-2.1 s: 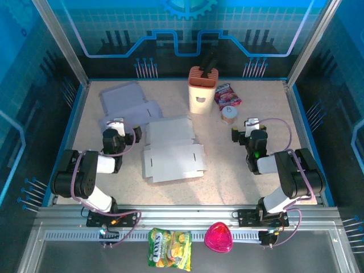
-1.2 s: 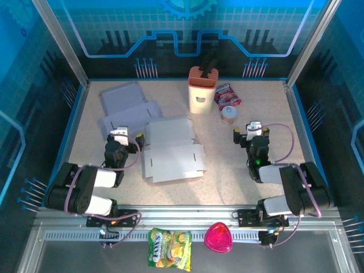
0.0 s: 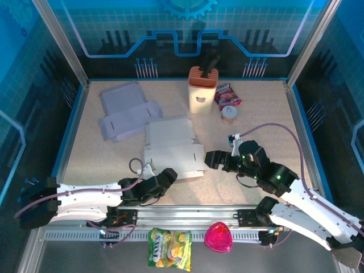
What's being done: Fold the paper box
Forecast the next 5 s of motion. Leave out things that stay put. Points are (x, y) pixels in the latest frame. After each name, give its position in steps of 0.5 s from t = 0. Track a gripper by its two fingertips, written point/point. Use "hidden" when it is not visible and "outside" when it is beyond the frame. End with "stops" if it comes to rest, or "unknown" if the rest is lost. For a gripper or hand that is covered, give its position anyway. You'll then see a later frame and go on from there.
white paper box: (173, 150) (173, 150) (173, 147) (174, 145) (174, 145) (174, 144) (175, 145) (176, 144) (176, 140) (183, 134) (210, 121)
robot's left gripper: (164, 184)/(174, 174) (168, 183)/(174, 172) (168, 179)/(171, 170) (170, 173)/(170, 173) (158, 162)/(162, 153) (144, 143)/(150, 136) (148, 144)/(153, 139) (150, 147)/(154, 143) (148, 146)/(152, 142) (139, 135)/(153, 129) (155, 145)/(170, 155)
robot's right gripper: (205, 156)/(219, 157) (205, 153)/(218, 155) (204, 153)/(216, 155) (203, 158)/(213, 162) (198, 170)/(206, 177) (179, 169)/(186, 178) (177, 167)/(183, 176) (182, 166)/(185, 171) (184, 164)/(184, 165) (185, 140)/(185, 140) (207, 119)/(208, 119)

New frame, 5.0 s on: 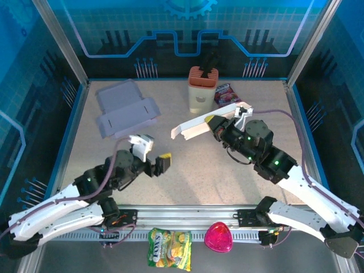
white paper box: (210, 121) (214, 133) (215, 132) (217, 132) (217, 135) (217, 135) (214, 145) (210, 155) stops
robot's left gripper: (154, 144)/(170, 154) (170, 140)/(187, 154) (181, 142)/(181, 142) (183, 144)/(183, 144) (183, 145)/(183, 145) (180, 144)/(184, 146) (147, 147)/(161, 149) (144, 156)/(154, 156) (155, 155)/(163, 156) (168, 153)/(175, 157) (173, 153)/(180, 158)
robot's right gripper: (207, 119)/(207, 119) (213, 126)/(214, 127) (213, 129)/(213, 129) (210, 122)/(212, 129) (211, 123)/(212, 125) (212, 123)/(212, 123) (203, 132)/(203, 133) stops

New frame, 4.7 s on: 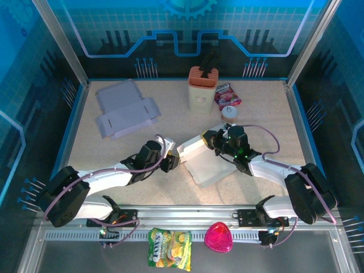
white paper box: (211, 155) (213, 155) (215, 155) (213, 155) (211, 155) (210, 155) (207, 155) (207, 155) (208, 155) (209, 156) (200, 151)
robot's left gripper: (171, 154)/(178, 158) (175, 155)/(181, 159) (181, 157)/(185, 160) (181, 156)/(184, 159) (183, 153)/(186, 156) (181, 150)/(186, 154) (181, 149)/(185, 151) (182, 148)/(183, 148) (181, 146)/(182, 146) (181, 145)/(182, 145) (172, 143)/(172, 143)
robot's right gripper: (202, 135)/(202, 135) (202, 135)/(202, 135) (202, 134)/(202, 134) (201, 133)/(201, 133) (201, 134)/(201, 134) (201, 135)/(201, 135) (200, 136)/(200, 136) (201, 134)/(201, 134) (201, 134)/(201, 134) (202, 134)/(202, 135) (207, 130)/(211, 141)

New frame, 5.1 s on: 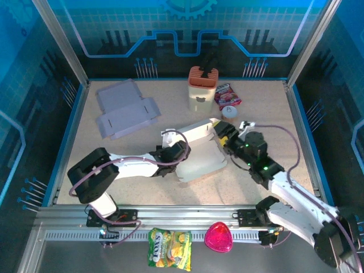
white paper box: (197, 150) (193, 151) (191, 150) (189, 150) (188, 151) (187, 153) (187, 154) (187, 154) (188, 154) (188, 152) (187, 150)
robot's right gripper: (214, 125)/(218, 135) (219, 125)/(226, 132) (226, 125)/(232, 130) (220, 129)/(225, 131) (214, 133)/(218, 132) (208, 134)/(214, 131) (205, 136)/(210, 134) (205, 137)/(209, 135) (206, 139)/(209, 137) (204, 139)/(209, 137) (206, 143)/(211, 142)

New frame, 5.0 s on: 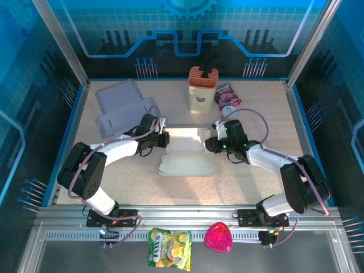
white paper box: (187, 150) (188, 148) (189, 147) (190, 147) (190, 147) (193, 147) (195, 147) stops
robot's left gripper: (167, 139)/(168, 139) (167, 138)/(168, 138) (167, 138)/(168, 138) (168, 137)/(168, 137) (168, 137)/(168, 137) (170, 137)/(170, 137) (172, 139)/(173, 139) (173, 139)/(173, 139) stops
robot's right gripper: (206, 143)/(211, 142) (205, 140)/(209, 139) (208, 139)/(209, 138) (207, 138)/(210, 137) (207, 137)/(210, 137) (212, 137)/(213, 137) (215, 137)/(216, 137) (215, 137)/(215, 137) (213, 135)/(218, 135) (216, 135)/(216, 135) (216, 136)/(217, 136)

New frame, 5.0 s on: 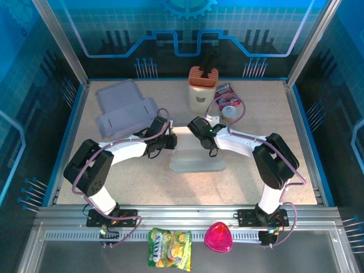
white paper box: (196, 149) (195, 149) (194, 150) (193, 150) (193, 149) (192, 149) (192, 148) (193, 143) (201, 139) (208, 145) (209, 150)
robot's left gripper: (173, 140)/(175, 141) (173, 141)/(173, 141) (170, 141)/(171, 141) (168, 141)/(170, 141) (163, 139)/(176, 139) (167, 139)/(171, 140) (168, 139)/(174, 139) (158, 130)/(172, 129) (148, 145)/(159, 142) (157, 163)/(167, 162) (171, 163)/(181, 162)
robot's right gripper: (216, 136)/(217, 136) (216, 137)/(217, 137) (215, 137)/(215, 138) (213, 137)/(213, 137) (214, 138)/(214, 138) (214, 138)/(215, 138) (214, 138)/(215, 138) (216, 138)/(216, 138) (223, 147)/(224, 147) (222, 167)/(222, 167) (219, 168)/(226, 179)

